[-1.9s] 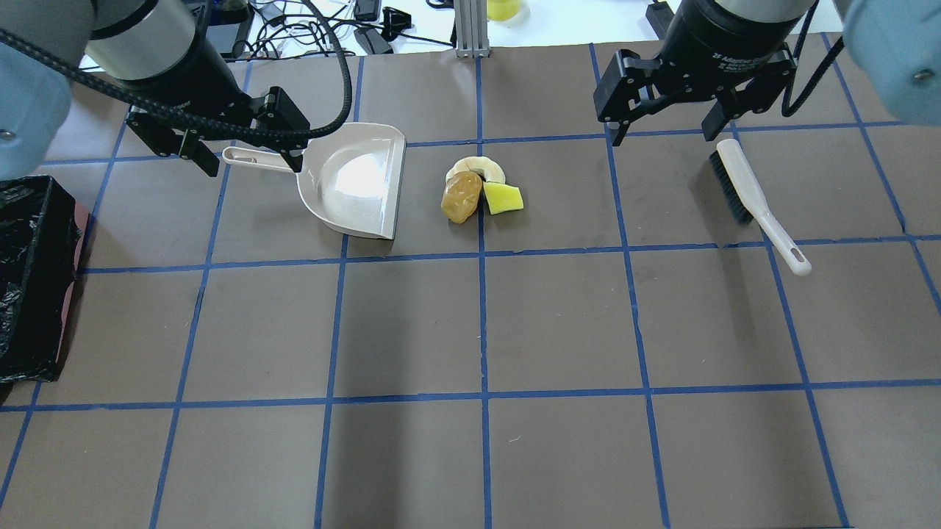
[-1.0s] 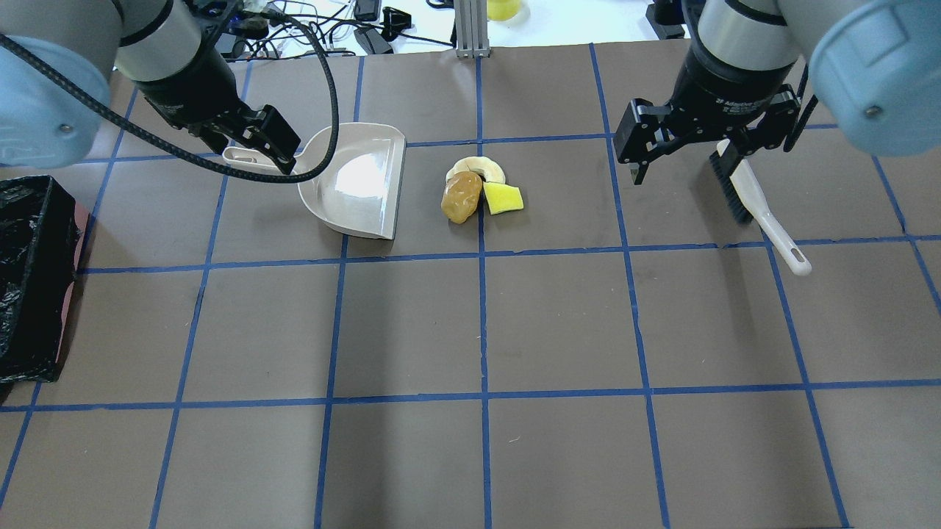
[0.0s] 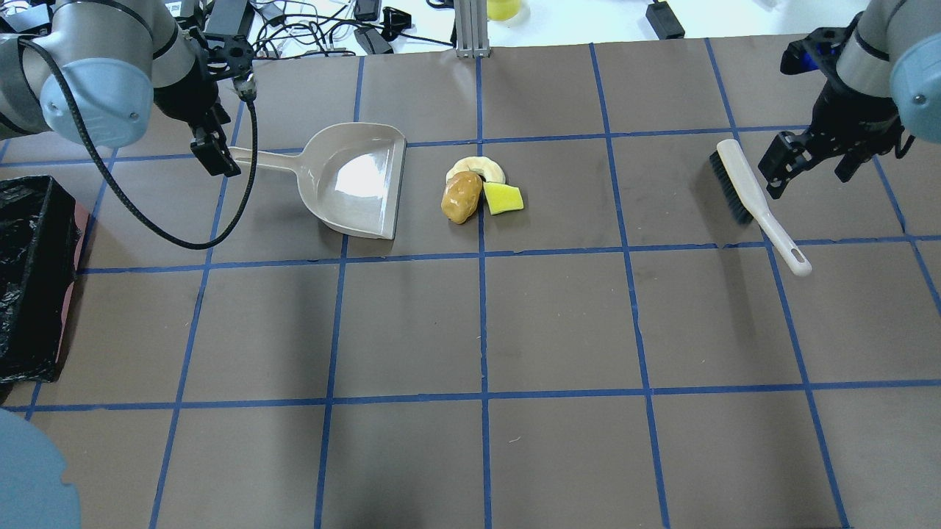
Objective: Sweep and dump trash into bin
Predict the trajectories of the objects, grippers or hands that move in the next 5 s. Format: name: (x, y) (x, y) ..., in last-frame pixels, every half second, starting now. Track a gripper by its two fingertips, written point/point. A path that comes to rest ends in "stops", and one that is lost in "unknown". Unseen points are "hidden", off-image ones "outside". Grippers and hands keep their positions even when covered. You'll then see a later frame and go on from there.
white hand brush with black bristles: (754, 200) (754, 200) (754, 200) (754, 200) (754, 195) (753, 190) (735, 181) (664, 188) (599, 208) (565, 214) (529, 213)
robot's left gripper: (227, 128)/(237, 175) (243, 116)/(235, 161) (250, 130)/(240, 172) (246, 142)/(236, 183) (252, 149)/(244, 188) (257, 153)/(251, 188) (261, 166)/(259, 182) (260, 170)/(259, 174) (261, 165)/(258, 181) (265, 151)/(259, 189) (269, 157)/(265, 188)
robot's right gripper: (773, 193)/(837, 178) (785, 237)/(838, 221) (769, 250)/(818, 236) (766, 260)/(811, 247) (771, 263)/(807, 252) (785, 258)/(799, 254) (758, 241)/(774, 239) (668, 248)/(686, 247) (596, 271)/(614, 273) (556, 280)/(573, 284) (523, 279)/(539, 285)

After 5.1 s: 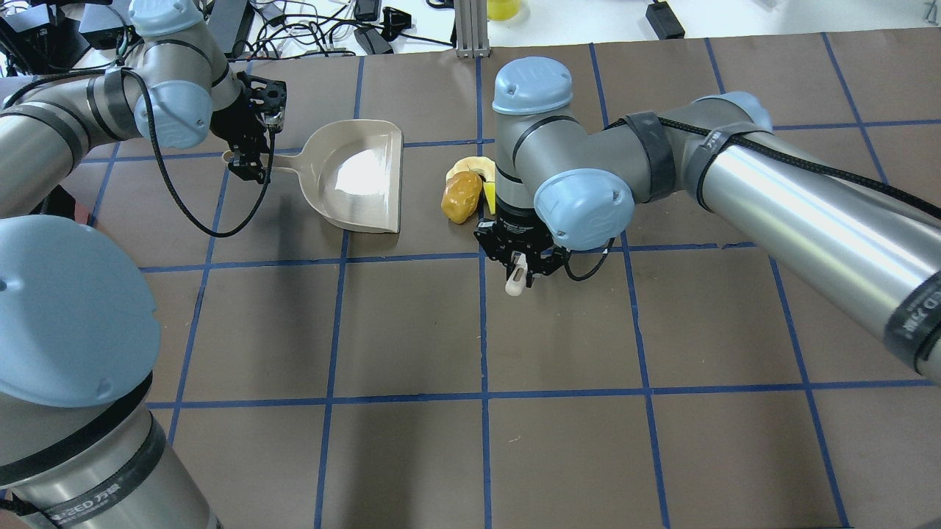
white hand brush with black bristles: (519, 213) (502, 212) (482, 210) (463, 207) (436, 205) (418, 203) (385, 214) (360, 222) (378, 203) (422, 176) (467, 148)
brown potato-like lump: (462, 197) (460, 197) (452, 197) (443, 197) (422, 195) hidden hidden hidden (339, 197) stops
pale crescent-shaped piece: (476, 169) (474, 169) hidden hidden hidden (453, 141) stops
robot's right gripper: (513, 278)/(529, 283) (497, 275)/(513, 280) (490, 282)/(506, 287) (466, 271)/(481, 275) (434, 272)/(450, 276) (420, 267)/(435, 270) (395, 283)/(411, 284) (362, 299)/(379, 299) (395, 278)/(412, 277) (468, 235)/(485, 233) (527, 194)/(542, 189)

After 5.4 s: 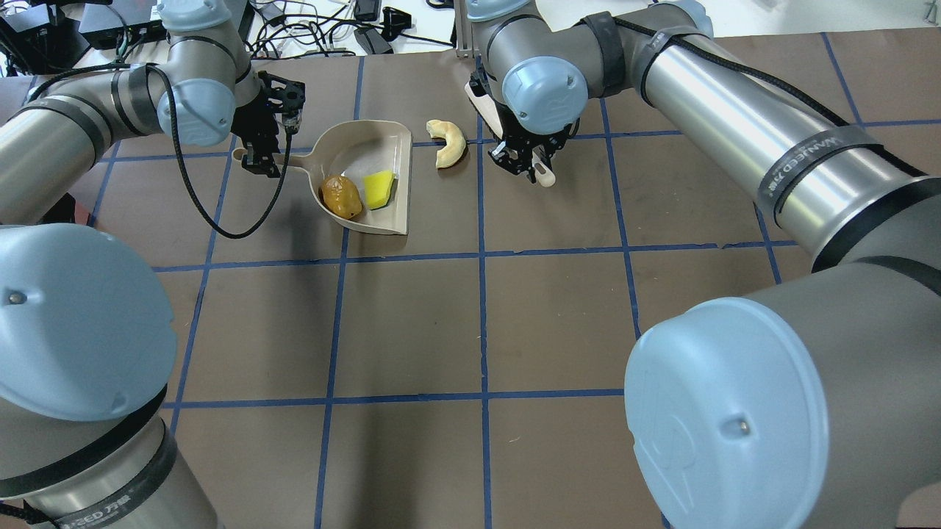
beige dustpan: (350, 173) (350, 173) (350, 173) (350, 173) (350, 173) (350, 173) (350, 175) (350, 176) (350, 174) (332, 164) (274, 172)
white hand brush with black bristles: (503, 125) (480, 137) (457, 148) (424, 165) (399, 172) (389, 169) (436, 154) (483, 138) (589, 132) (688, 151) (748, 176)
brown potato-like lump: (343, 197) (343, 197) (343, 197) (343, 197) (343, 197) (343, 197) (341, 198) (340, 198) (338, 196) (319, 188) (256, 196)
yellow sponge wedge: (378, 188) (378, 188) (378, 188) (374, 195) (372, 203) hidden hidden (373, 204) (373, 201) (354, 192) (293, 202)
pale crescent-shaped piece: (447, 143) (435, 151) (422, 159) (401, 171) hidden hidden hidden (394, 176) (393, 174) (373, 163) (317, 172)
robot's left gripper: (279, 165)/(276, 179) (279, 166)/(277, 179) (279, 166)/(277, 180) (279, 166)/(277, 180) (280, 167)/(277, 180) (280, 167)/(278, 181) (281, 167)/(278, 181) (279, 167)/(277, 181) (278, 166)/(275, 180) (258, 162)/(256, 176) (201, 163)/(197, 178)
robot's right gripper: (533, 179)/(546, 172) (523, 170)/(535, 162) (494, 196)/(506, 187) (454, 222)/(467, 215) (411, 236)/(427, 233) (396, 232)/(412, 231) (420, 232)/(436, 230) (477, 209)/(493, 206) (582, 198)/(599, 197) (694, 210)/(711, 211) (770, 241)/(787, 240)

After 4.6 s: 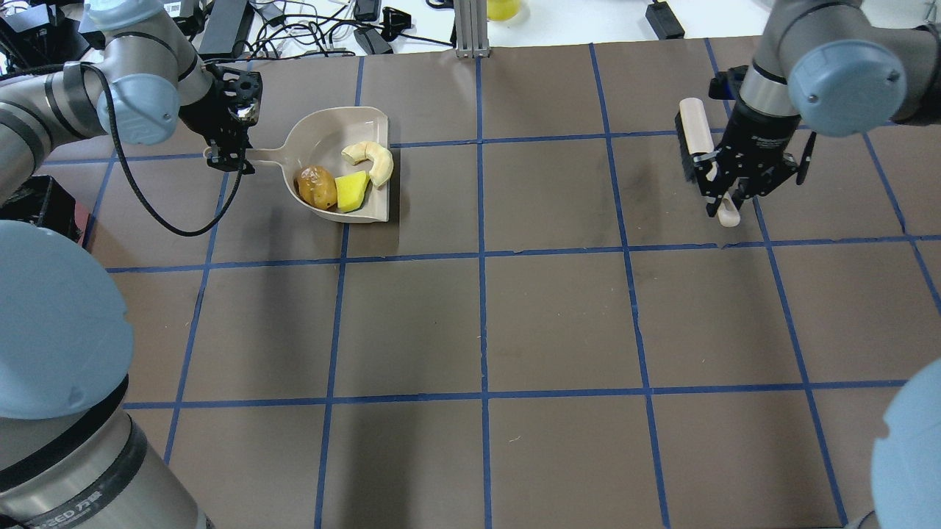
beige dustpan: (329, 163) (264, 174) (160, 194) (41, 223) (8, 211) (1, 209) hidden hidden hidden hidden (13, 182)
white hand brush with black bristles: (703, 154) (756, 179) (761, 185) (759, 189) (759, 190) (758, 193) (759, 200) stops
brown potato-like lump: (316, 187) (246, 197) (134, 219) (8, 247) hidden hidden hidden hidden hidden hidden hidden
yellow sponge wedge: (351, 191) (282, 204) (174, 228) (37, 256) hidden hidden hidden hidden (4, 317) stops
pale crescent-shaped piece: (370, 162) (308, 174) (207, 196) (77, 226) hidden hidden hidden hidden hidden hidden hidden
robot's left gripper: (252, 161)/(250, 176) (189, 164)/(184, 179) (78, 177)/(70, 193) outside outside outside outside outside outside outside outside
robot's right gripper: (709, 214)/(727, 215) (776, 242)/(792, 241) (777, 245)/(794, 244) (775, 248)/(791, 247) (775, 248)/(791, 247) (775, 249)/(792, 248) (767, 248)/(802, 246) (776, 233)/(818, 230) (828, 171)/(889, 166) (769, 126)/(854, 124) (648, 132)/(733, 131)

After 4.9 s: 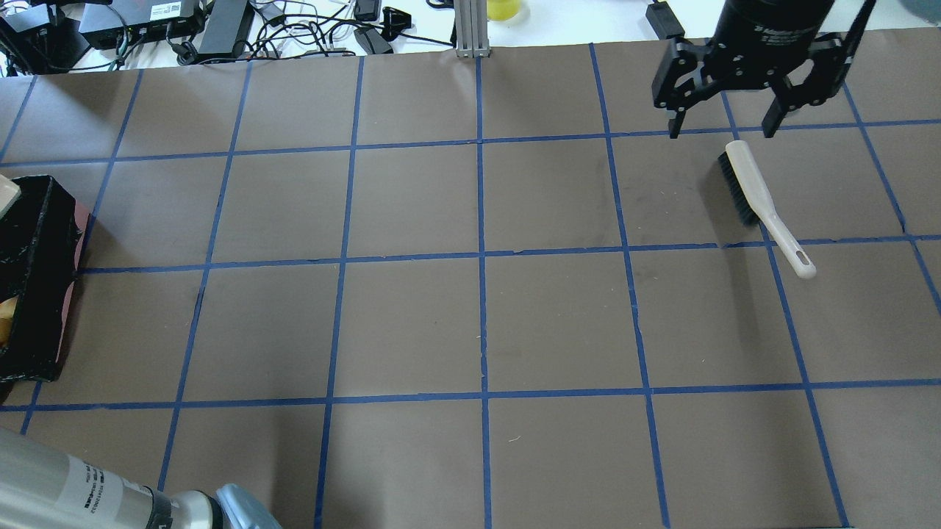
beige dustpan: (0, 191) (64, 164) (219, 150) (291, 158) (336, 165) (336, 169) (333, 172) (330, 179) stops
robot's left gripper: outside outside (145, 129)/(137, 143) (242, 142)/(237, 156) (266, 149)/(261, 162) (265, 160)/(262, 173) (260, 161)/(256, 175) (258, 169)/(254, 182) (255, 167)/(251, 181) (254, 163)/(249, 182) (248, 153)/(243, 175)
robot's right gripper: (677, 132)/(763, 132) (620, 132)/(702, 125) (619, 139)/(699, 127) (616, 140)/(695, 129) (615, 138)/(695, 129) (615, 137)/(695, 128) (616, 136)/(696, 127) (617, 137)/(698, 128) (630, 145)/(710, 137) (640, 138)/(721, 132) (636, 134)/(715, 127)

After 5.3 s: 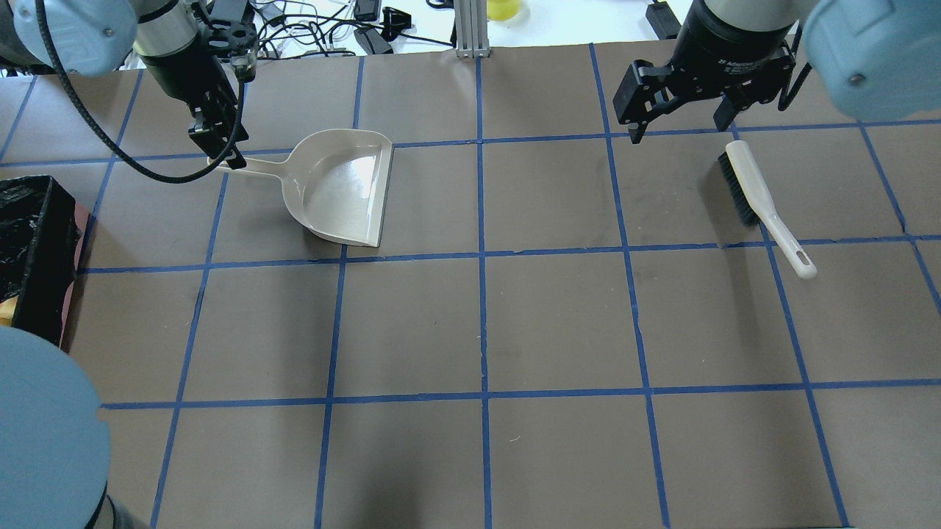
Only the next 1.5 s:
robot's left gripper: (245, 145)/(243, 169) (248, 127)/(266, 154) (254, 118)/(301, 134) (237, 105)/(306, 114)

